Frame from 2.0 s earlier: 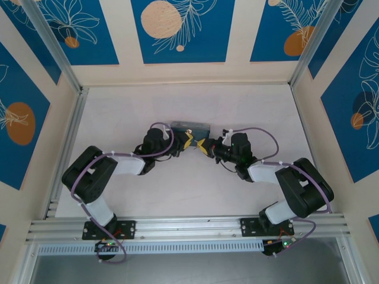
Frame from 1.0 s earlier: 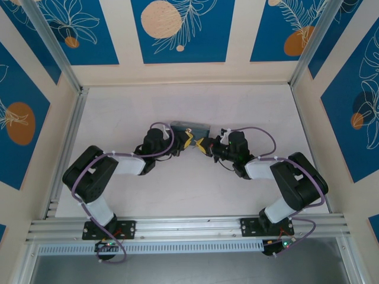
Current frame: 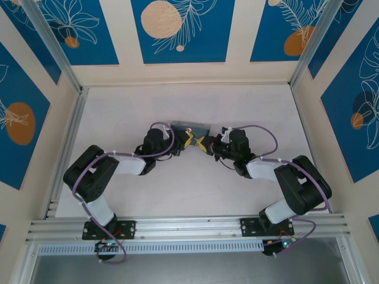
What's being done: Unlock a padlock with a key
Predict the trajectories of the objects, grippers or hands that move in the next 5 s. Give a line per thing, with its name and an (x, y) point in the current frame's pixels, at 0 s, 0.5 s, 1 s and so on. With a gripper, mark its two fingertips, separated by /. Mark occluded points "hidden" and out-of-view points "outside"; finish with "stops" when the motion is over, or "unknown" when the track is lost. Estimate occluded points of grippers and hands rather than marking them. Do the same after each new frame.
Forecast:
blue Starry Night tin box: (190, 133) (189, 132) (188, 131) (186, 130) (186, 130) (184, 129) (183, 126) (181, 124) (184, 125) (187, 125) (188, 126)
small padlock: (191, 135) (191, 135) (189, 134) (188, 133) (188, 133) (187, 133) (186, 133) (184, 129) (188, 130) (190, 132) (190, 133)
small silver keys on a ring: (196, 142) (195, 141) (194, 140) (193, 140) (192, 139) (191, 138) (190, 137) (189, 133) (192, 133) (194, 135) (195, 136)
robot's right gripper: (203, 136)/(203, 137) (203, 136)/(203, 136) (200, 135)/(200, 135) (199, 134)/(199, 134) (199, 133)/(199, 133) (197, 132)/(197, 132) (195, 130)/(195, 130) (194, 127)/(194, 127) (196, 126)/(196, 126) (199, 131)/(199, 131) (197, 128)/(197, 128)

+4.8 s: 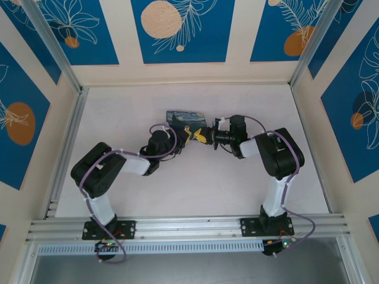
robot's left gripper: (190, 134)/(191, 133) (190, 132)/(191, 132) (194, 135)/(194, 134) (193, 139)/(193, 138) (192, 137)/(192, 136) (191, 133)/(191, 132) (191, 130)/(191, 130) (189, 128)/(189, 128) (191, 128)/(191, 127) (187, 126)/(188, 125) (187, 130)/(187, 129)
robot's right gripper: (197, 130)/(197, 130) (198, 129)/(198, 129) (203, 133)/(203, 133) (201, 137)/(202, 137) (200, 135)/(200, 135) (199, 129)/(199, 130) (198, 127)/(198, 127) (195, 124)/(195, 124) (198, 125)/(198, 125) (193, 120)/(193, 120) (194, 125)/(194, 125)

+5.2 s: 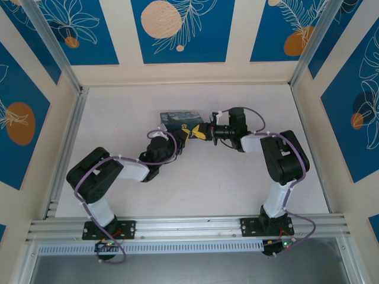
blue Starry Night tin box: (182, 125) (184, 129) (186, 123) (189, 120) (191, 123) (185, 125) (194, 125) (194, 122) (191, 117) (188, 112) (187, 109)
small padlock: (188, 131) (189, 134) (191, 132) (193, 132) (194, 135) (189, 135) (194, 138) (193, 137) (193, 131) (192, 125) (192, 122)
small silver keys on a ring: (192, 133) (194, 137) (195, 136) (197, 139) (198, 143) (197, 143) (198, 144) (197, 141) (197, 136) (197, 132) (197, 129)
robot's left gripper: (188, 131)/(188, 131) (189, 134)/(189, 134) (191, 135)/(191, 134) (193, 132)/(193, 132) (195, 136)/(195, 135) (190, 137)/(190, 136) (193, 139)/(194, 138) (191, 136)/(194, 128) (187, 137)/(192, 124) (173, 132)/(178, 119) (168, 133)/(175, 120)
robot's right gripper: (195, 127)/(195, 127) (196, 131)/(196, 131) (196, 129)/(197, 131) (199, 127)/(200, 133) (202, 131)/(203, 138) (196, 126)/(199, 132) (204, 126)/(209, 131) (205, 133)/(212, 138) (199, 112)/(204, 115) (201, 125)/(206, 126) (196, 124)/(203, 124)

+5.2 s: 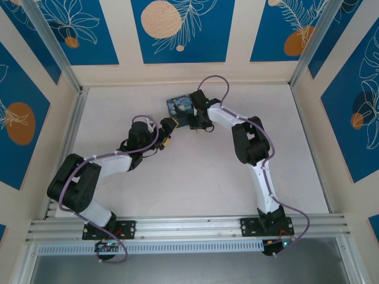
small silver keys on a ring: (197, 129) (203, 147) (204, 144) (204, 142) (205, 138) (207, 137) (208, 136) (208, 134) (205, 131) stops
robot's left gripper: (168, 134)/(175, 121) (167, 138)/(175, 124) (184, 146)/(189, 131) (199, 143)/(200, 134) (203, 141)/(203, 135) (203, 139)/(203, 137) (204, 136)/(204, 136) (204, 128)/(204, 128) stops
robot's right gripper: (198, 124)/(202, 124) (206, 143)/(206, 143) (207, 138)/(208, 138) (209, 135)/(209, 135) (212, 133)/(212, 133) (212, 131)/(212, 131) (214, 125)/(218, 137) (221, 109)/(225, 115) (210, 112)/(213, 116) (205, 117)/(206, 120) (207, 123)/(207, 123)

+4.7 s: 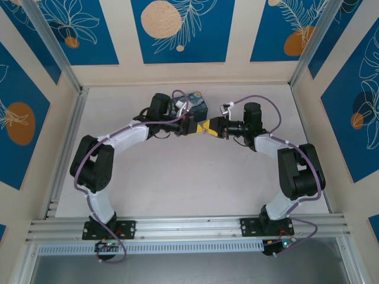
small silver keys on a ring: (205, 131) (203, 129) (201, 128) (200, 127) (201, 123) (199, 124) (202, 125) (203, 114) (201, 112) stops
robot's left gripper: (201, 129)/(201, 129) (201, 129)/(201, 129) (192, 130)/(196, 120) (197, 126)/(198, 116) (198, 127)/(199, 119) (199, 123)/(199, 122) (199, 120)/(199, 120) (199, 108)/(199, 108) (197, 106)/(197, 106) stops
robot's right gripper: (205, 121)/(207, 124) (207, 123)/(207, 123) (209, 120)/(209, 120) (204, 122)/(204, 122) (209, 119)/(209, 119) (208, 120)/(208, 120) (217, 111)/(227, 112) (218, 105)/(221, 110) (210, 105)/(211, 109) (205, 105)/(205, 109) (205, 106)/(205, 109)

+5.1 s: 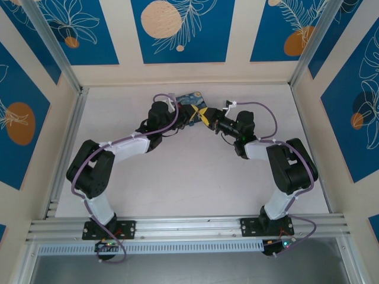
small silver keys on a ring: (199, 113) (198, 113) (198, 113) (204, 114) (202, 111) (201, 118) (200, 131) (196, 132) (195, 131) (195, 129) (196, 127)
robot's left gripper: (196, 107)/(196, 107) (195, 108)/(195, 108) (194, 109)/(195, 108) (175, 115)/(183, 103) (174, 127)/(182, 115) (176, 124)/(183, 112) (180, 122)/(184, 108) (192, 129)/(194, 119) (194, 132)/(195, 125) (195, 130)/(195, 127) (195, 127)/(195, 127)
robot's right gripper: (205, 106)/(205, 109) (203, 105)/(203, 107) (203, 106)/(203, 107) (211, 105)/(211, 105) (208, 103)/(208, 103) (205, 108)/(205, 108) (203, 122)/(203, 122) (201, 126)/(201, 126) (201, 127)/(201, 127) (202, 126)/(202, 126) (199, 126)/(209, 122)

